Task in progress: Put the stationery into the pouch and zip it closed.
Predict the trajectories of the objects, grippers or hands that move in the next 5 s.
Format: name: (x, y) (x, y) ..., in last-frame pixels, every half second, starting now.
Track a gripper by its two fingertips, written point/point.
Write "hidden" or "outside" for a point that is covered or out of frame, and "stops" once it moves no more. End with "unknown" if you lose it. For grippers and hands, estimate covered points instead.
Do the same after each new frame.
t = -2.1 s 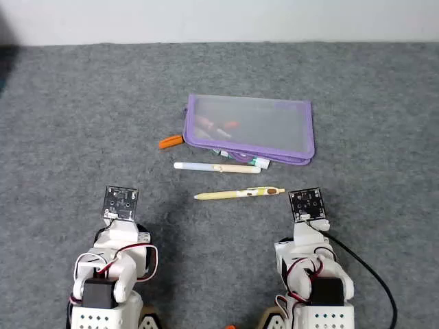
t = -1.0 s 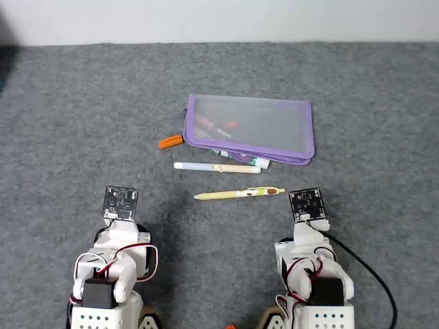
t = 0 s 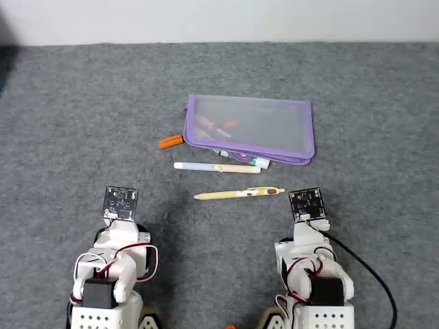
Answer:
purple mesh zipper pouch: (249, 129) (249, 129) (249, 129) (249, 129) (249, 129) (249, 129) (249, 127) (255, 121) (256, 124) (269, 147) (292, 168)
green and white glue stick: (246, 158) (246, 158) (246, 158) (246, 158) (246, 158) hidden (246, 157) hidden hidden hidden (247, 148)
right gripper: (305, 243)/(298, 243) (305, 243)/(298, 243) (305, 234)/(297, 233) (293, 211)/(284, 211) (263, 189)/(258, 180) (232, 171)/(243, 134) (230, 162)/(224, 128) (232, 137)/(230, 119) (238, 122)/(244, 112) (248, 150)/(253, 139) (263, 183)/(264, 172)

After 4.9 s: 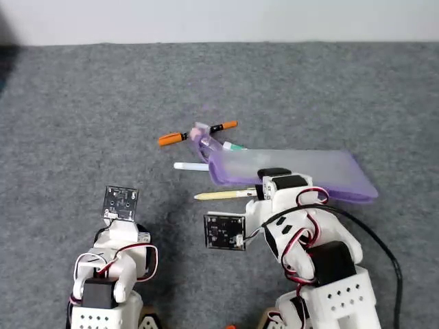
purple mesh zipper pouch: (290, 173) (298, 151) (300, 153) (311, 149) (322, 145) (331, 142) (331, 140) (330, 140) stops
right gripper: (259, 185)/(260, 173) (280, 177)/(281, 167) (289, 178)/(290, 169) (303, 170)/(296, 167) (317, 162)/(302, 165) (318, 154)/(296, 161) (271, 147)/(241, 151) (265, 152)/(237, 151) (259, 157)/(232, 151) (256, 161)/(234, 153) (257, 162)/(247, 159)

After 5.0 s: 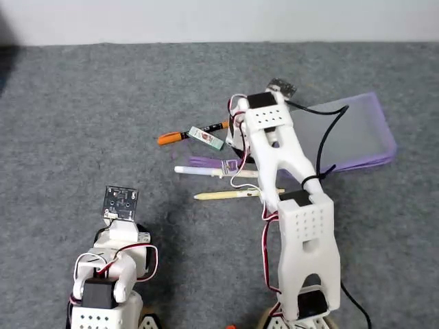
purple mesh zipper pouch: (328, 137) (328, 137) (328, 136) (328, 135) (324, 140) (317, 152) (314, 167) (322, 175) (323, 177) (325, 180) (323, 181)
left gripper: (125, 232)/(132, 232) (125, 232)/(132, 232) (125, 232)/(132, 232) (125, 232)/(132, 232) (125, 232)/(132, 232) (125, 232)/(132, 232) (125, 232)/(132, 232) (125, 232)/(132, 232) (136, 231)/(144, 232) (141, 190)/(174, 196) (177, 180)/(213, 197)
right gripper: (257, 162)/(247, 159) (257, 149)/(248, 146) (257, 158)/(237, 151) (255, 161)/(239, 155) (254, 167)/(246, 166) (254, 178)/(246, 177) (260, 201)/(252, 201) (275, 228)/(268, 228) (292, 232)/(284, 233) (292, 225)/(284, 227) (291, 225)/(284, 228)

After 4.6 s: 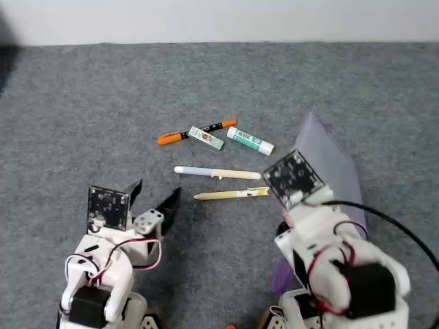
purple mesh zipper pouch: (326, 181) (322, 181) (318, 182) (316, 181) (319, 179) (344, 177) (339, 169) (302, 163) (262, 162) (279, 153) (280, 154)
left gripper: (142, 180)/(180, 187) (186, 180)/(221, 200) (230, 181)/(262, 213) (257, 179)/(288, 215) (259, 171)/(293, 201) (269, 165)/(304, 193) (266, 163)/(285, 175) (231, 171)/(240, 174) (182, 183)/(191, 185) (160, 195)/(170, 197) (178, 207)/(216, 222)
right gripper: (291, 223)/(283, 225) (291, 226)/(284, 228) (291, 228)/(284, 231) (291, 231)/(284, 235) (292, 236)/(285, 240) (290, 238)/(283, 242) (287, 236)/(280, 240) (292, 224)/(285, 228) (302, 209)/(294, 210) (309, 182)/(300, 183) (303, 166)/(293, 167)

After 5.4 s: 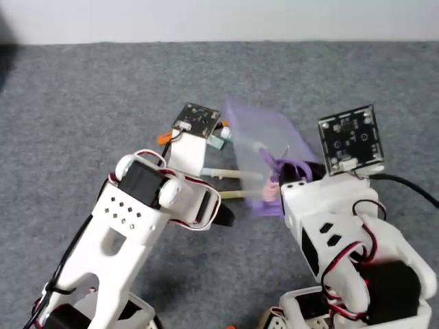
purple mesh zipper pouch: (271, 154) (280, 167) (280, 170) (280, 170) (280, 170) (281, 171) (282, 163) (284, 149) (287, 142) (293, 144) (295, 146)
left gripper: (185, 203)/(234, 221) (186, 202)/(235, 219) (149, 185)/(200, 193) (134, 182)/(186, 186) (112, 180)/(167, 180) (111, 180)/(166, 180) (110, 180)/(165, 180) (110, 180)/(165, 180) (110, 180)/(165, 180) (110, 180)/(165, 180) (115, 180)/(169, 181)
right gripper: (297, 161)/(287, 163) (332, 204)/(324, 207) (364, 234)/(347, 238) (319, 216)/(303, 234) (287, 216)/(276, 242) (284, 226)/(279, 243) (279, 221)/(276, 234) (274, 206)/(271, 218) (272, 199)/(268, 212) (274, 205)/(270, 222) (278, 209)/(274, 225)

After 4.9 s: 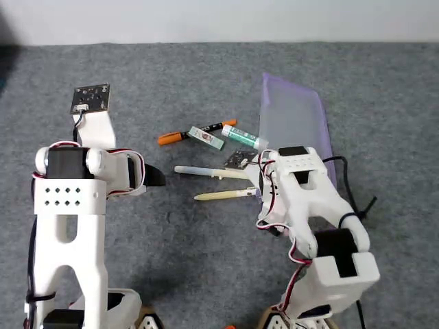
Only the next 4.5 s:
purple mesh zipper pouch: (296, 145) (289, 152) (294, 163) (296, 167) (285, 177) (277, 184) (269, 191) (264, 195) (254, 188) (246, 184)
yellow pen: (239, 193) (239, 193) (239, 193) (239, 193) (239, 199) (238, 204) (237, 209) stops
left gripper: (110, 180)/(165, 180) (133, 181)/(186, 185) (174, 180)/(227, 191) (199, 180)/(248, 197) (182, 162)/(232, 183) (189, 155)/(240, 177) (196, 148)/(249, 170) (205, 145)/(254, 167) (209, 152)/(219, 158) (193, 149)/(199, 154)
right gripper: (276, 208)/(271, 226) (289, 213)/(285, 222) (300, 221)/(307, 214) (311, 202)/(321, 189) (296, 164)/(309, 147) (288, 166)/(298, 148) (279, 168)/(288, 149) (274, 169)/(281, 150) (273, 180)/(279, 162) (310, 200)/(320, 185)

